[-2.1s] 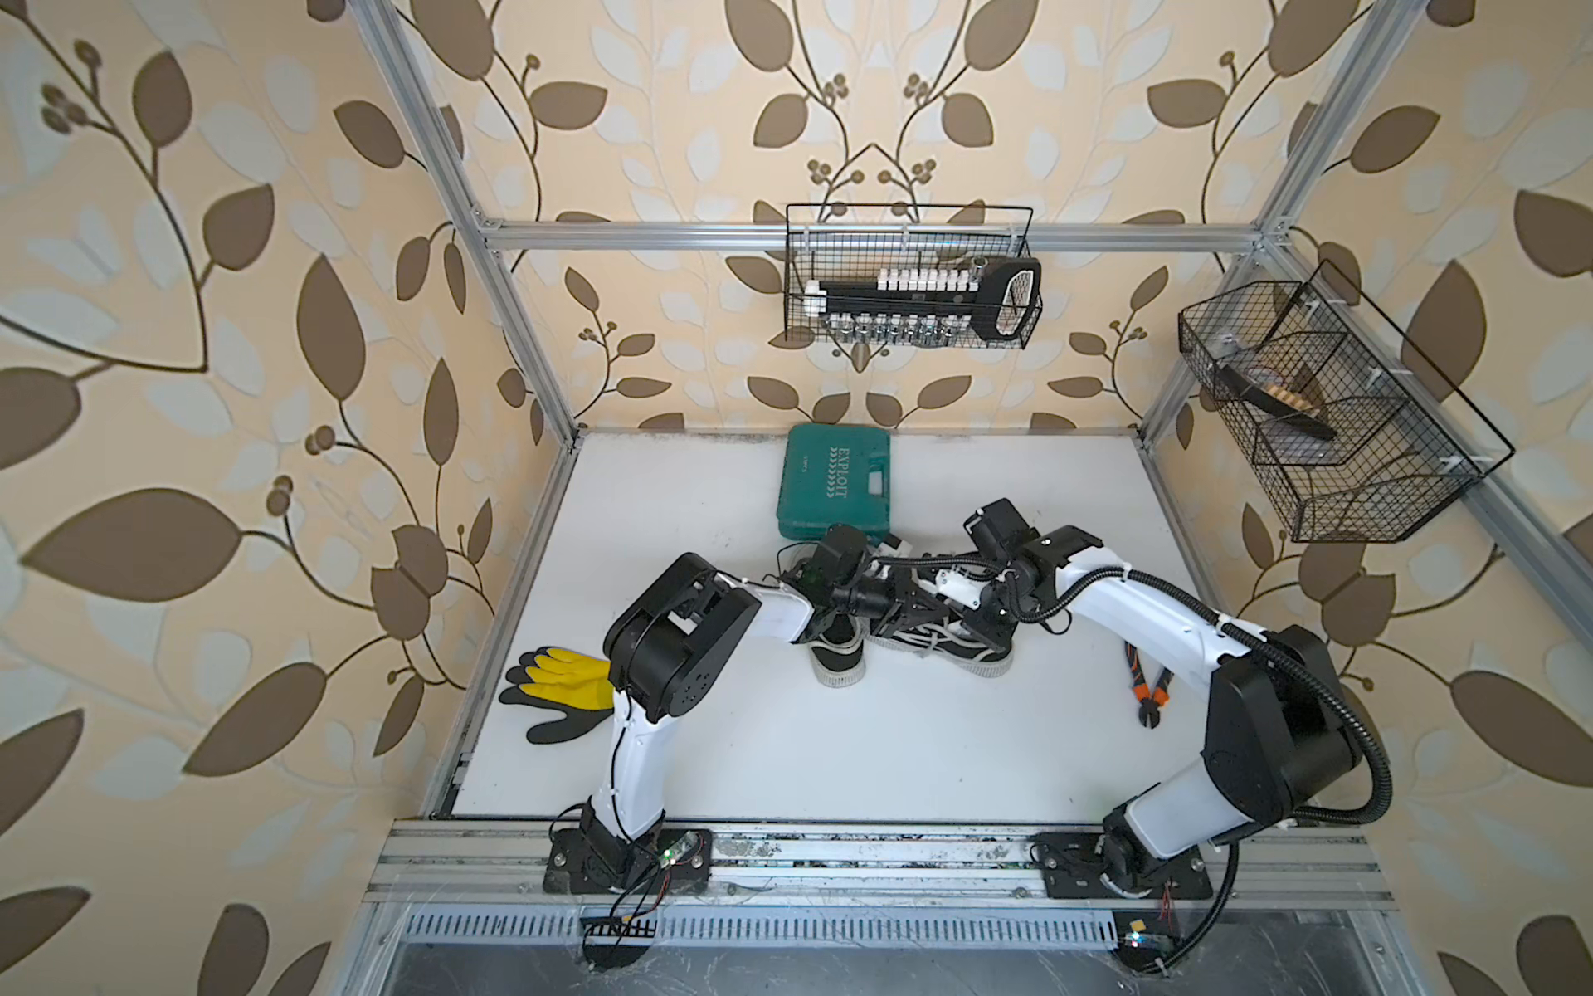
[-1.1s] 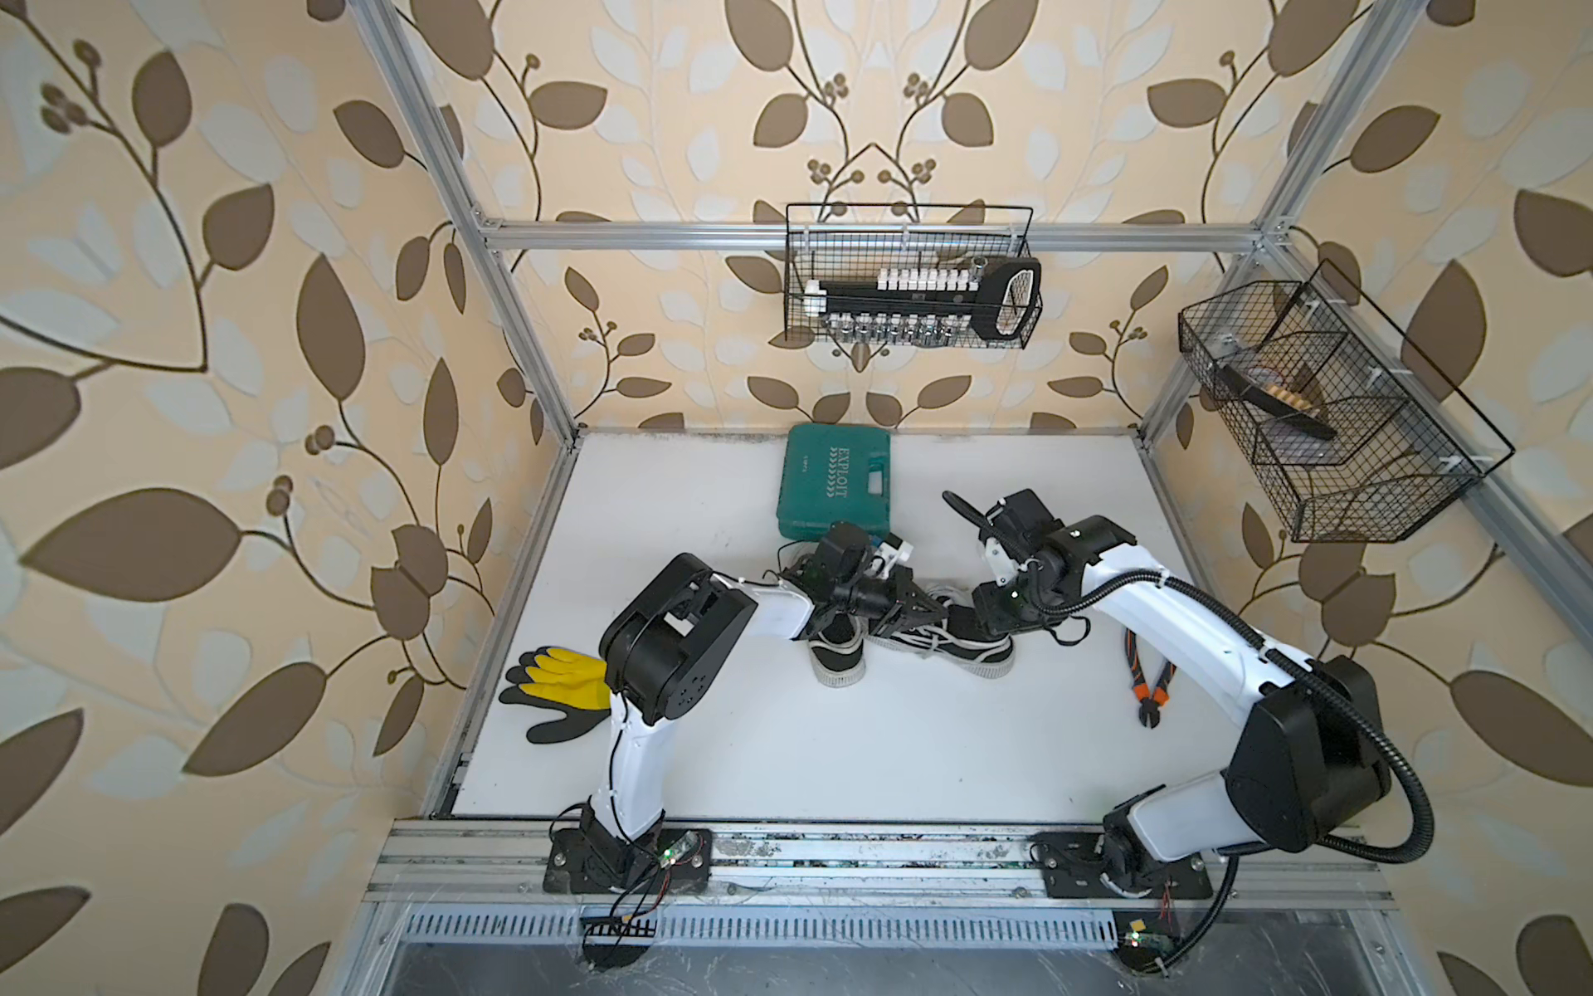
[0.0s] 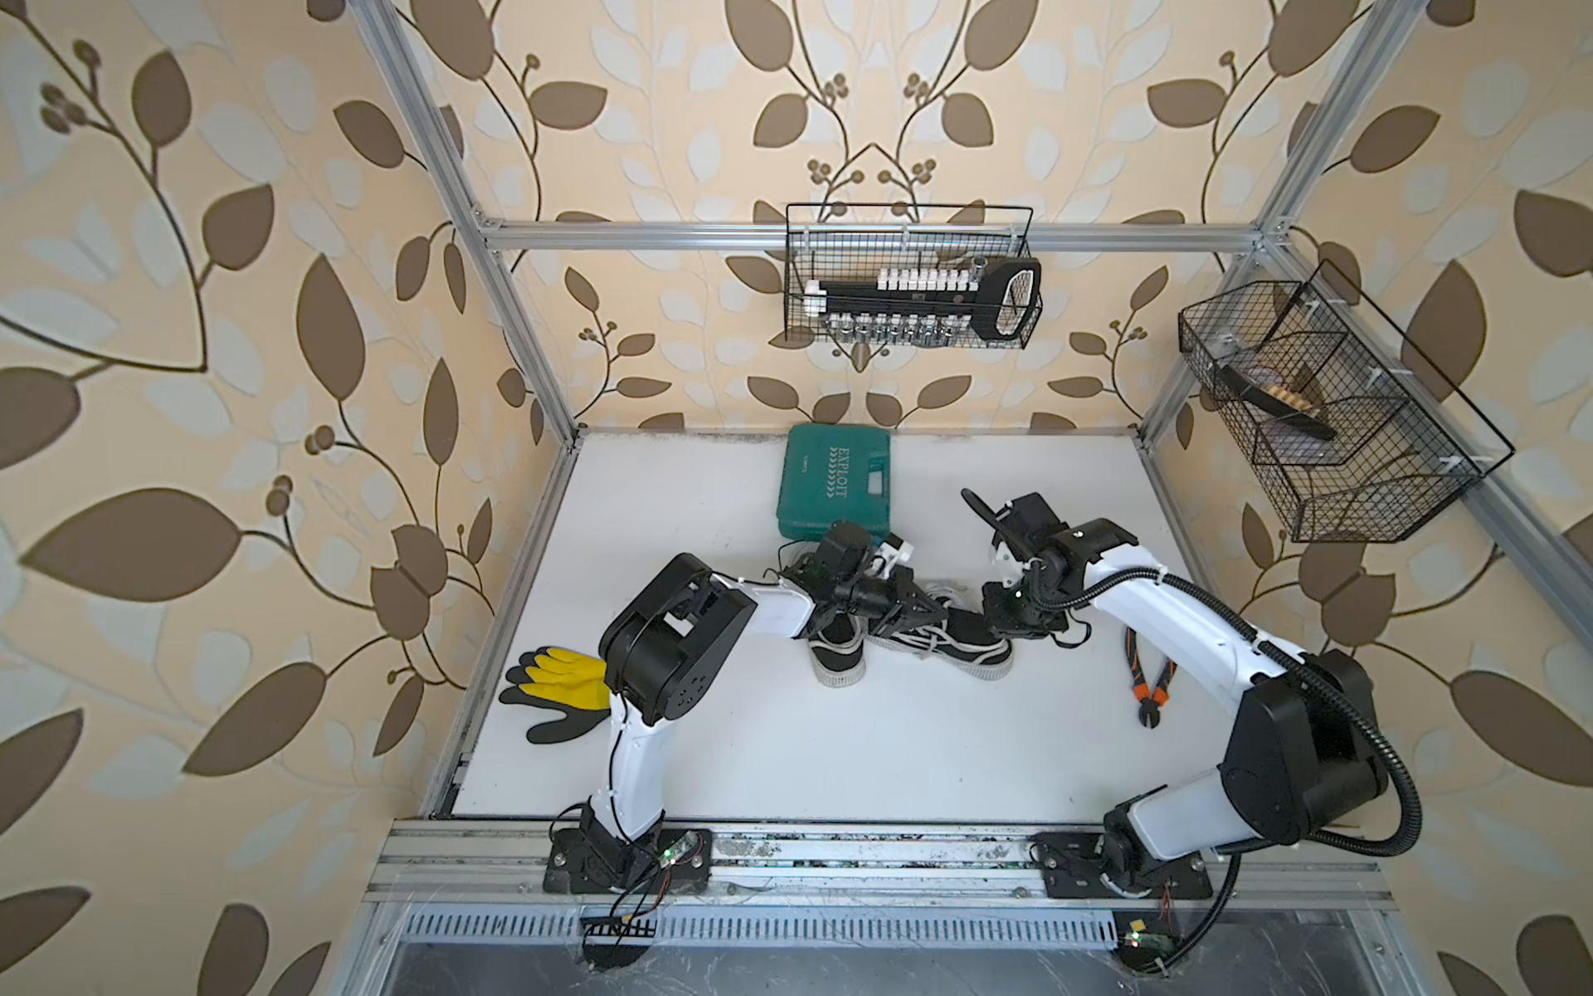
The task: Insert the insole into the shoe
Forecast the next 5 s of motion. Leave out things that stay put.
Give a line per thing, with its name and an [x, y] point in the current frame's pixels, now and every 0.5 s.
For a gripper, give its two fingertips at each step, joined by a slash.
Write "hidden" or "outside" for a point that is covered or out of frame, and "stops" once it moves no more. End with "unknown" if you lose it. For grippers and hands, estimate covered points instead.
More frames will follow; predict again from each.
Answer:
robot's left gripper: [948, 617]/[948, 617] [948, 617]/[948, 617] [949, 621]/[949, 621] [948, 622]/[948, 622] [948, 624]/[948, 624] [944, 628]/[945, 628] [943, 631]/[943, 631] [940, 635]/[941, 635] [942, 637]/[942, 637] [937, 645]/[937, 645] [933, 651]/[933, 651]
robot's right gripper: [989, 632]/[1002, 633] [987, 635]/[1003, 636] [964, 633]/[966, 633] [983, 650]/[985, 650] [983, 651]/[998, 650] [983, 638]/[985, 638] [976, 622]/[978, 621] [982, 657]/[984, 656] [981, 640]/[1012, 636] [975, 678]/[976, 678] [976, 658]/[978, 658]

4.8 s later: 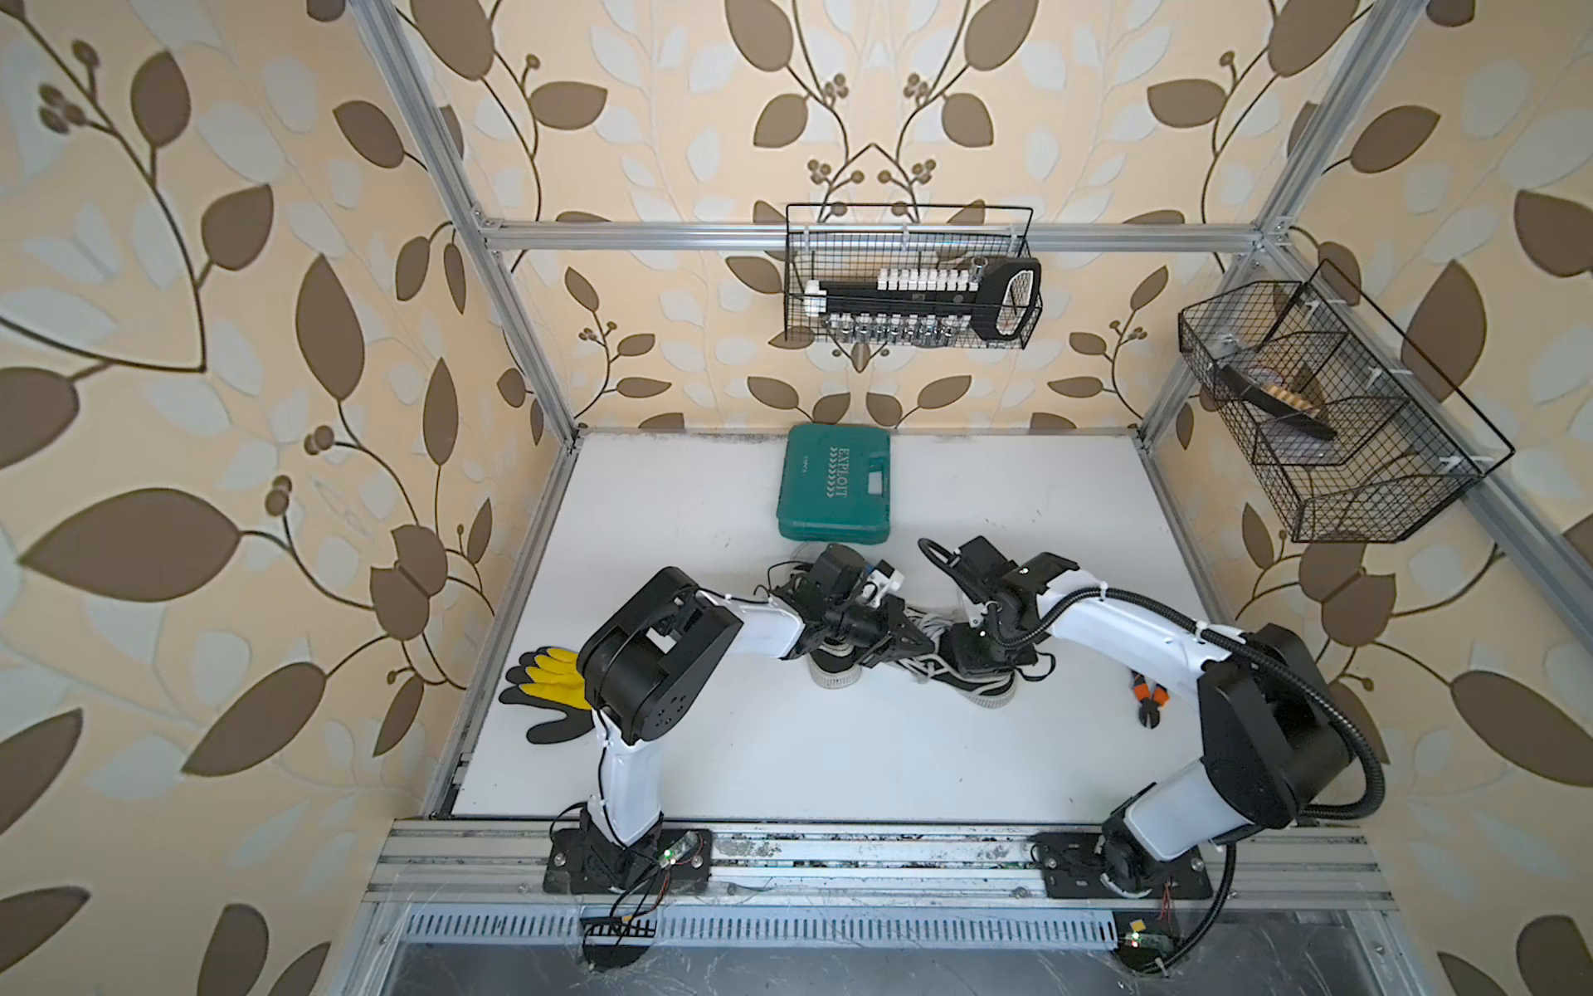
robot's left gripper: [933, 650]/[933, 650] [932, 651]/[932, 651] [933, 648]/[933, 648] [935, 647]/[935, 647] [935, 648]/[935, 648] [938, 650]/[938, 650] [938, 652]/[938, 652] [938, 653]/[938, 653] [937, 652]/[937, 652] [945, 649]/[945, 649] [977, 664]/[991, 665]
robot's right gripper: [975, 670]/[976, 670] [965, 666]/[967, 666] [967, 644]/[968, 644] [997, 646]/[999, 646] [1008, 654]/[1009, 653] [1023, 664]/[1025, 663] [1021, 686]/[1022, 686] [996, 694]/[997, 694] [974, 678]/[975, 678] [976, 659]/[977, 660] [1035, 662]/[1047, 664]

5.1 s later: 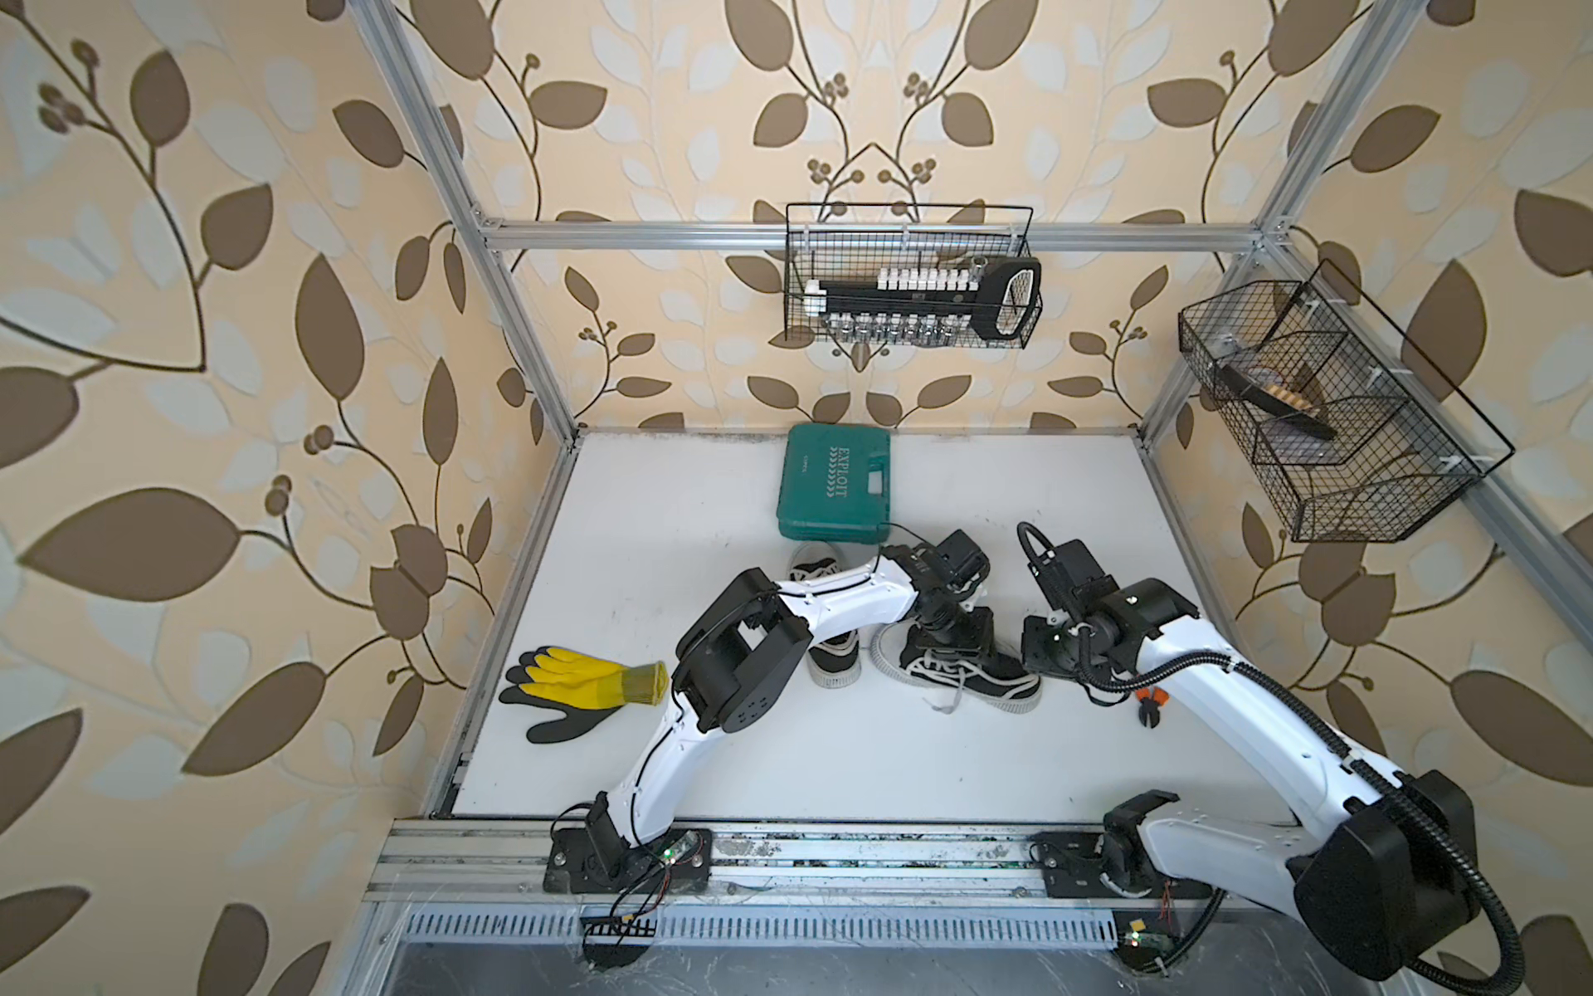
black sneaker with white laces: [958, 665] [958, 665] [958, 665] [965, 647] [970, 646] [951, 642] [970, 647] [969, 650] [929, 628] [891, 616] [885, 615]
robot's left gripper: [976, 660]/[996, 662] [946, 618]/[974, 620] [802, 596]/[830, 590] [772, 616]/[800, 606] [770, 620]/[798, 611] [766, 627]/[794, 617] [767, 624]/[795, 615] [767, 626]/[795, 616] [767, 627]/[795, 617] [767, 627]/[795, 618] [736, 615]/[789, 601]
robot's right gripper: [1027, 660]/[1053, 664] [1005, 638]/[1043, 634] [979, 637]/[988, 634] [987, 635]/[988, 635] [968, 650]/[969, 650] [942, 642]/[943, 642] [1000, 657]/[1003, 658] [994, 669]/[1000, 670] [957, 644]/[959, 645] [913, 627]/[914, 627] [911, 588]/[972, 594]

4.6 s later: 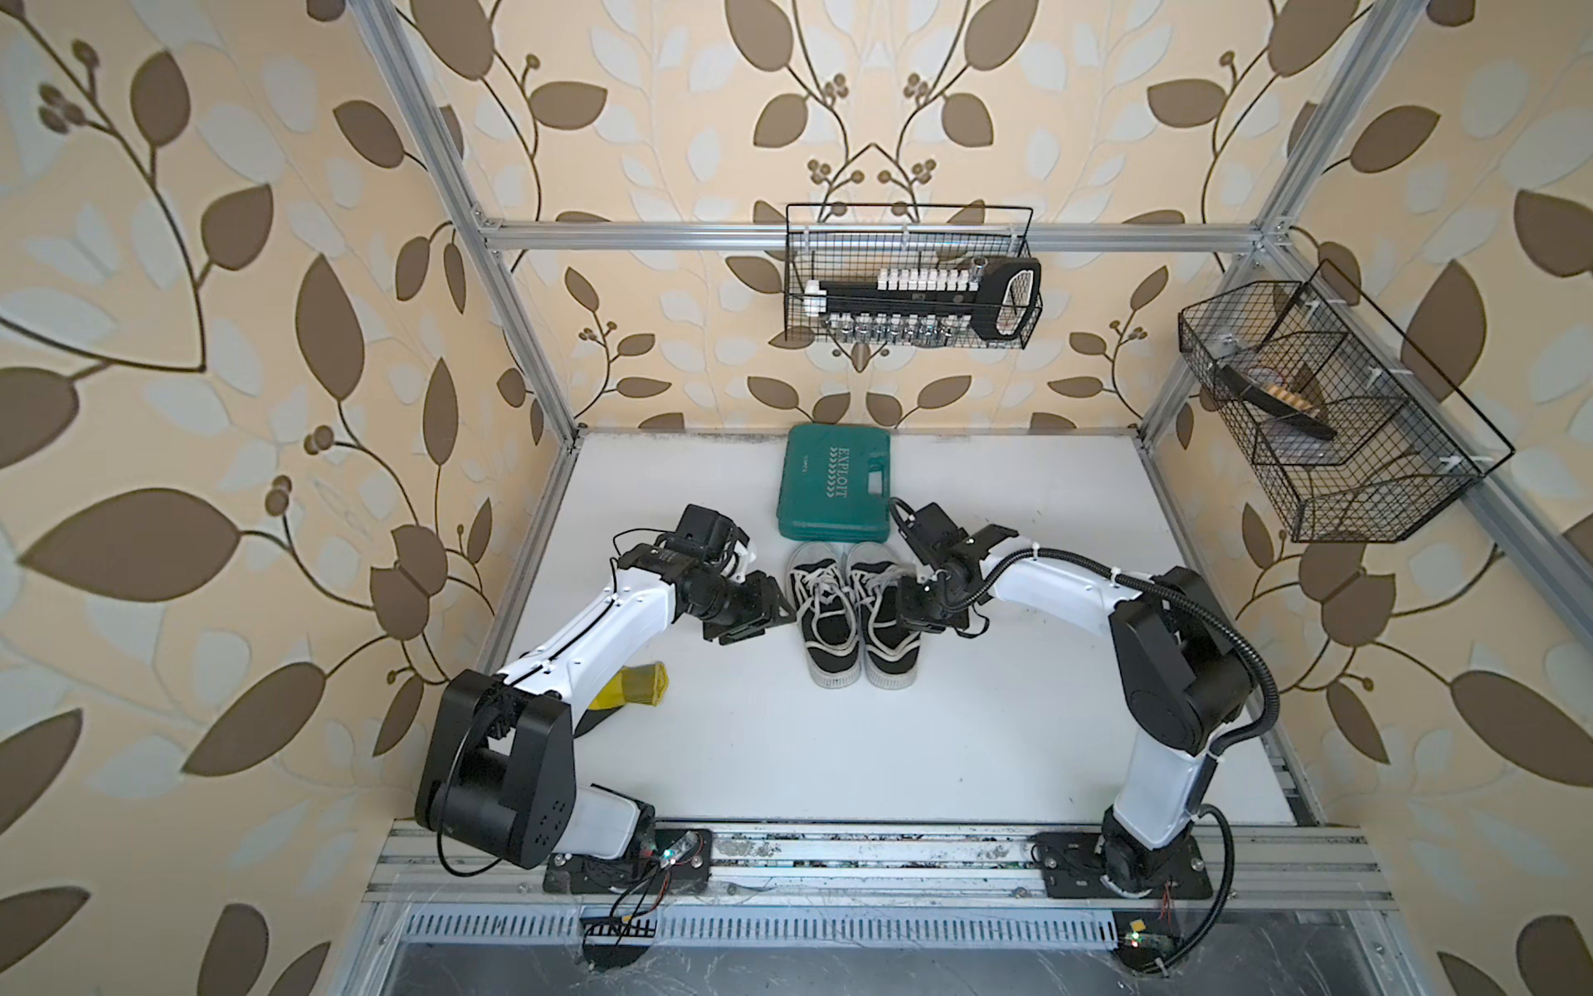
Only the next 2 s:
robot's left gripper: [767, 627]/[795, 618] [722, 605]/[777, 593] [640, 591]/[702, 583] [642, 595]/[702, 594] [639, 585]/[699, 582]
robot's right gripper: [909, 625]/[911, 625] [931, 574]/[994, 579] [1055, 565]/[1123, 578] [1052, 565]/[1117, 575] [1040, 566]/[1102, 573]

